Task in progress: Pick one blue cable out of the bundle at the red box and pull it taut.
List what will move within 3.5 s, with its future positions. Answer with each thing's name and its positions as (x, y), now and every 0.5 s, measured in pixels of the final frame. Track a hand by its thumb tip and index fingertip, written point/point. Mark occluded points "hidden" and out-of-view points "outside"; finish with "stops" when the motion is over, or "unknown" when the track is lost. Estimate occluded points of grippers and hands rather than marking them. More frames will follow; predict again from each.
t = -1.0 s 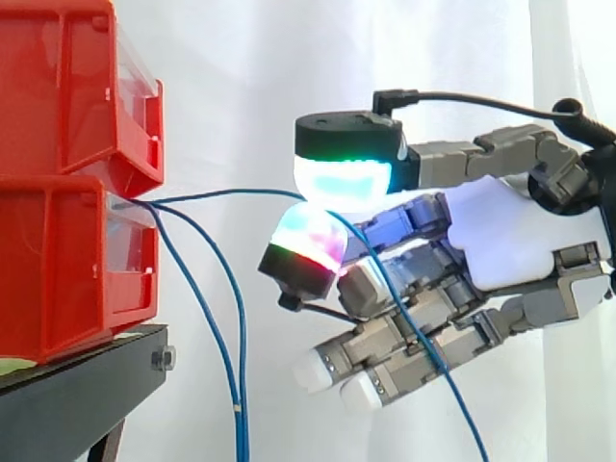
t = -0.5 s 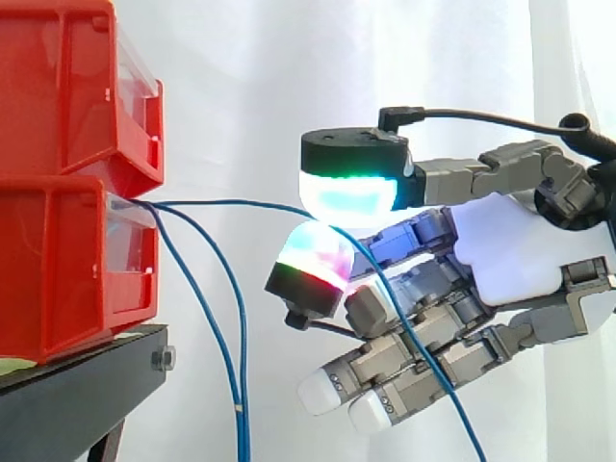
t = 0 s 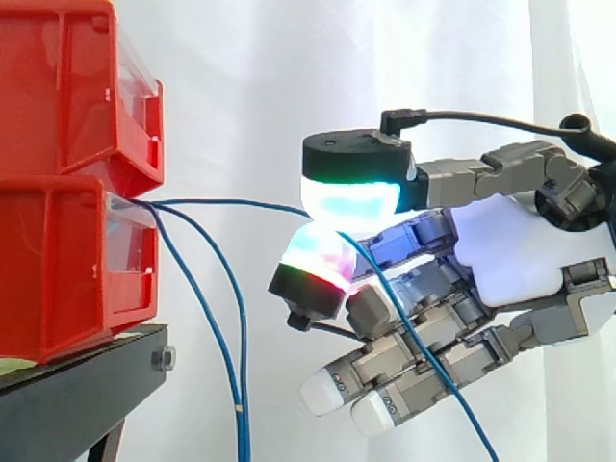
blue cable: (370, 260) (367, 262) (350, 272) (333, 282) (319, 313) (321, 298) stops
five-fingered robot hand: (335, 218)/(327, 236) (337, 226)/(329, 244) (341, 253)/(331, 269) (346, 280)/(333, 294) (368, 347)/(353, 356) (358, 323)/(345, 335) stops

